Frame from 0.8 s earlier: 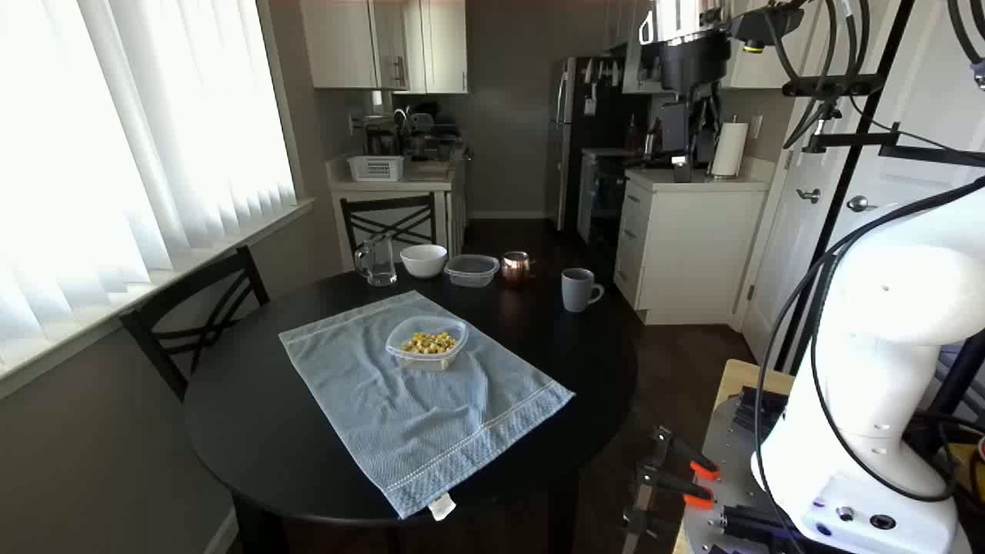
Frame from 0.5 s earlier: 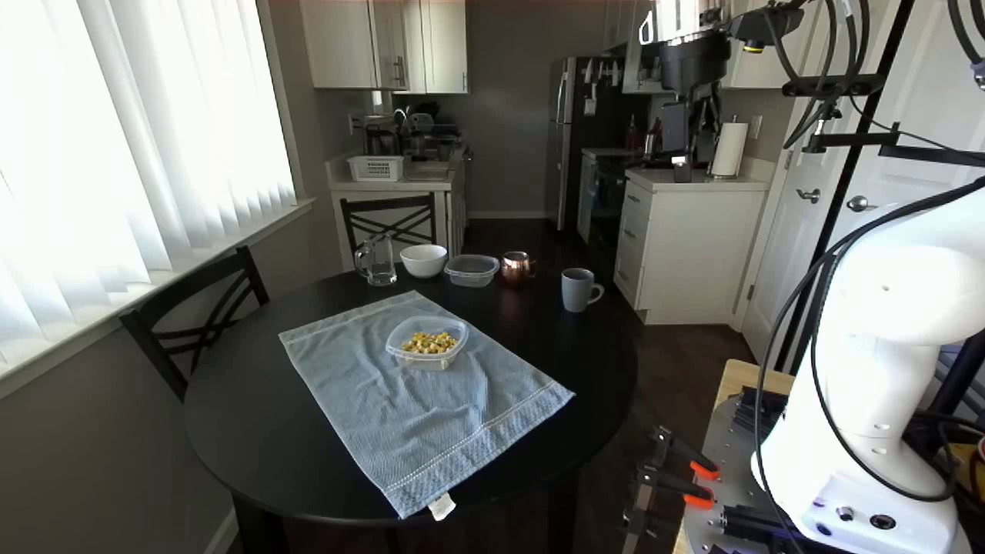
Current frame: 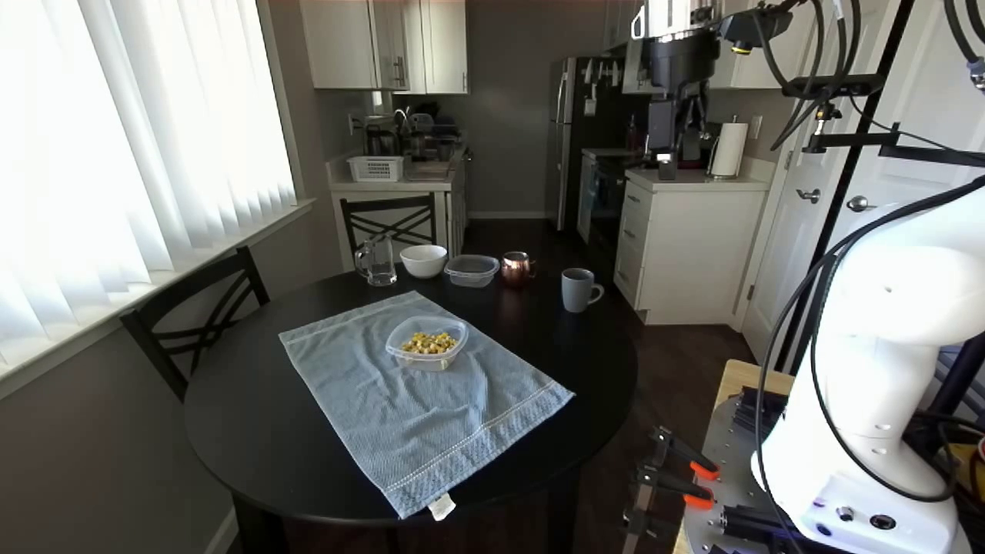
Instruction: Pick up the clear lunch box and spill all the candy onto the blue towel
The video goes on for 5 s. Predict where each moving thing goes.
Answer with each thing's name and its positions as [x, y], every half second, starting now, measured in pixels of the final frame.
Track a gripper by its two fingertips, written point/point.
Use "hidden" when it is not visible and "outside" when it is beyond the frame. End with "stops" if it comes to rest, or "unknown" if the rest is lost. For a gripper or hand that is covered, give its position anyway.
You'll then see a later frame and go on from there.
gripper: [692, 159]/[669, 178] [581, 154]/[545, 166] [506, 215]/[466, 237] [491, 201]/[448, 223] [488, 202]/[445, 224] [473, 226]/[433, 250] [437, 283]/[406, 311] [439, 318]/[419, 349] [428, 327]/[410, 358] [427, 343]/[408, 373] [419, 350]/[409, 365]

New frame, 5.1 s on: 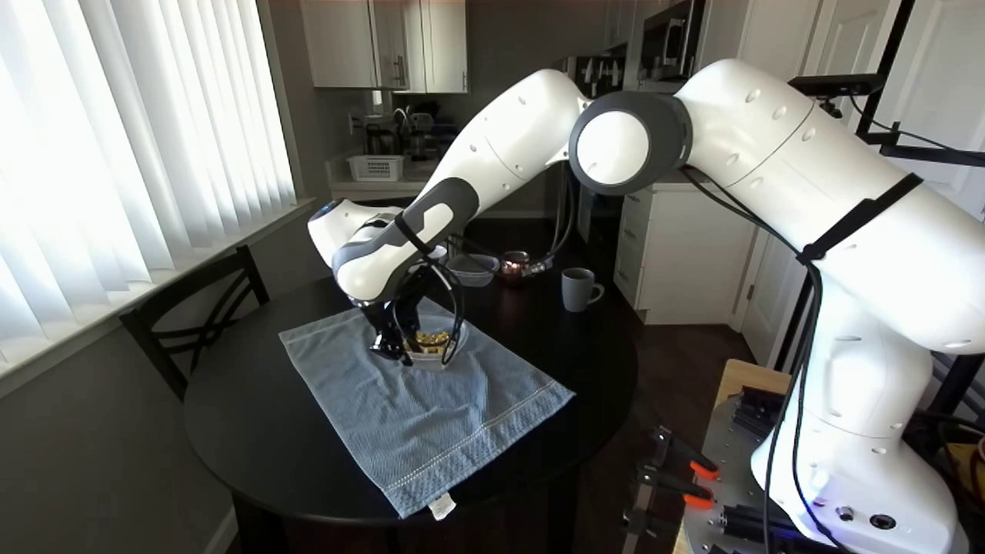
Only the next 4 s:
clear plastic lunch box: [426, 343] [428, 343] [431, 343] [436, 342] [433, 320] [414, 302] [391, 311] [402, 322] [388, 308]
pile of yellow candy: [429, 343] [431, 343] [434, 343] [437, 345] [433, 329] [417, 317] [395, 329] [412, 350] [424, 362]
gripper: [418, 350]/[409, 363] [421, 353]/[417, 359] [428, 351]/[418, 365] [424, 355]/[422, 358] [415, 321]/[412, 323] [402, 272]/[400, 272] [366, 281]/[363, 280] [403, 294]/[401, 292] [392, 272]/[390, 268]

